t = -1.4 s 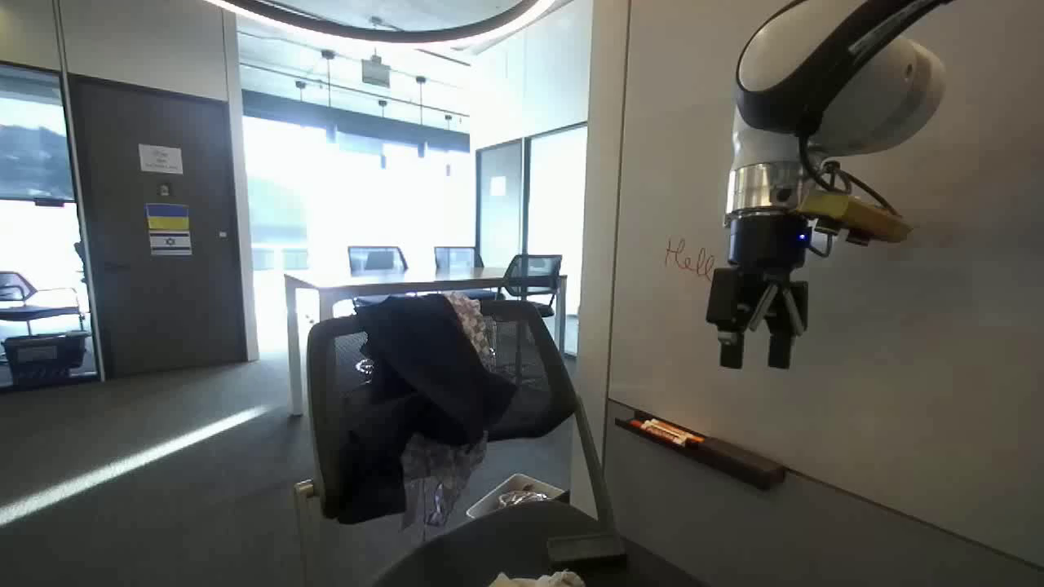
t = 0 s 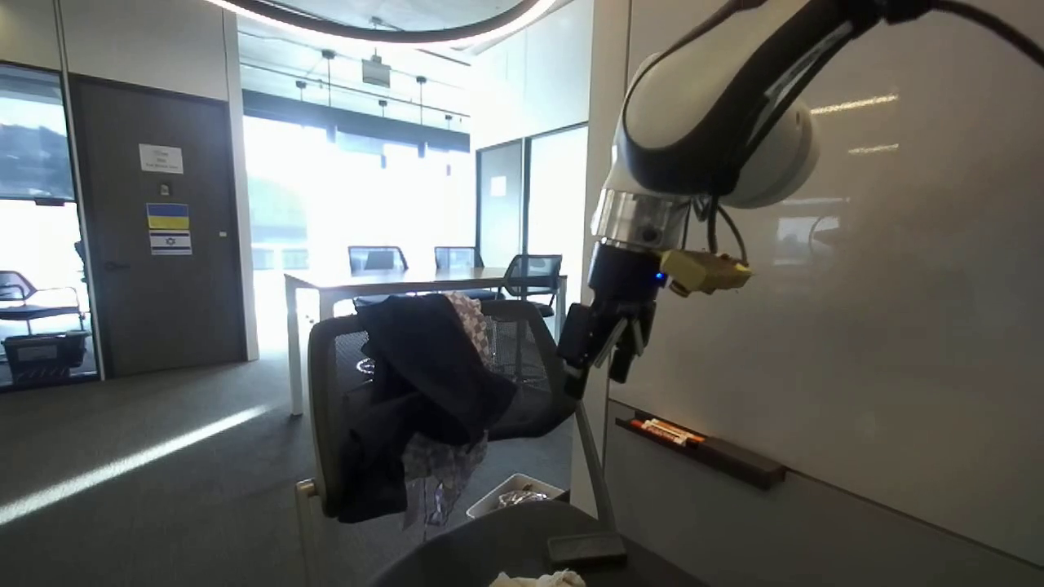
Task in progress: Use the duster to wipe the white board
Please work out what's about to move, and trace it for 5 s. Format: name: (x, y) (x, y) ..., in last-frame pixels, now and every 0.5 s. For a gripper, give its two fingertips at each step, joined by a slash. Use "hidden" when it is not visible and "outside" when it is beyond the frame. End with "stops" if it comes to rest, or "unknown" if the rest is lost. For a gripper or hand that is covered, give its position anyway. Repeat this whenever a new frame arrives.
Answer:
gripper: (615, 380)/(576, 396) (580, 431)/(550, 463) (575, 493)/(547, 529) (590, 518)/(565, 557) (597, 517)/(578, 558) (594, 516)/(595, 563) (569, 529)/(576, 577) (569, 536)/(573, 562) (583, 543)/(586, 560) (579, 533)/(586, 575) (591, 526)/(599, 571)

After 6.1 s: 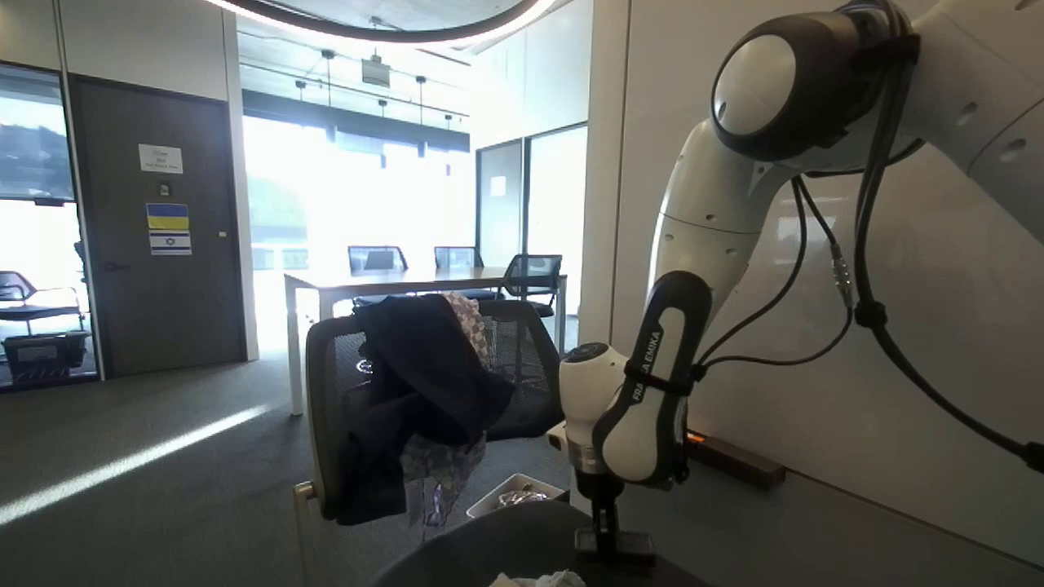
black whiteboard duster: (615, 548) (651, 477) (687, 406) (705, 361) (729, 343) hidden (750, 301) (737, 296) (732, 283) (706, 262) (691, 274)
gripper: (607, 536)/(609, 561) (664, 471)/(660, 493) (686, 389)/(676, 413) (700, 341)/(686, 367) (726, 321)/(712, 349) (761, 300)/(748, 327) (751, 294)/(741, 318) (737, 286)/(729, 310) (733, 272)/(727, 297) (704, 223)/(700, 248) (683, 260)/(681, 285)

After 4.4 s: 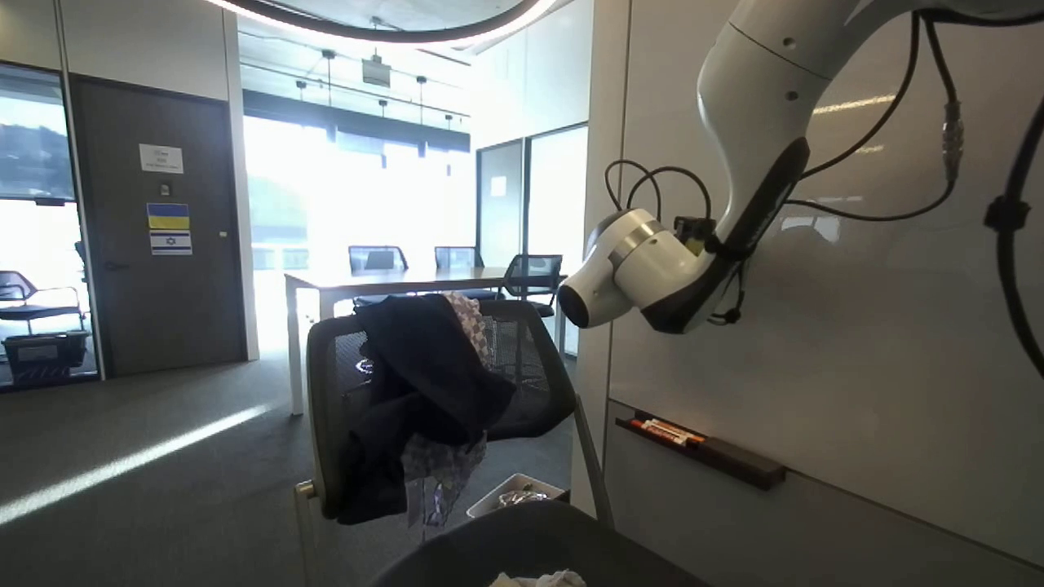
black whiteboard duster: (710, 259) (693, 271) (687, 282) (689, 255) (690, 248) (685, 263) (684, 349) (708, 350) (752, 296) (744, 269) (710, 278)
gripper: (709, 228)/(705, 254) (686, 250)/(684, 275) (680, 270)/(678, 296) (682, 234)/(679, 260) (681, 232)/(683, 258) (676, 244)/(678, 270) (672, 332)/(673, 357) (697, 336)/(697, 361) (742, 278)/(738, 303) (740, 245)/(729, 270) (696, 256)/(681, 278)

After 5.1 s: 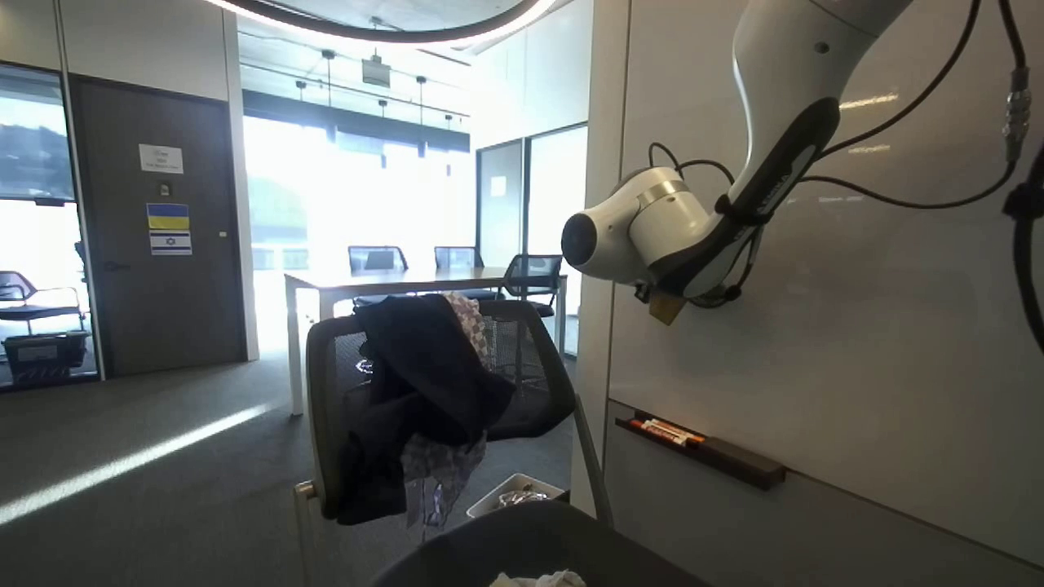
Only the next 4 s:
black whiteboard duster: (705, 280) (700, 294) (691, 297) (681, 300) (660, 325) (624, 401) (623, 499) (612, 552) (599, 567)
gripper: (690, 263)/(675, 284) (695, 278)/(680, 300) (711, 265)/(694, 287) (688, 286)/(672, 308) (661, 306)/(649, 330) (614, 378)/(609, 406) (621, 490)/(628, 521) (598, 529)/(609, 564) (637, 508)/(648, 553)

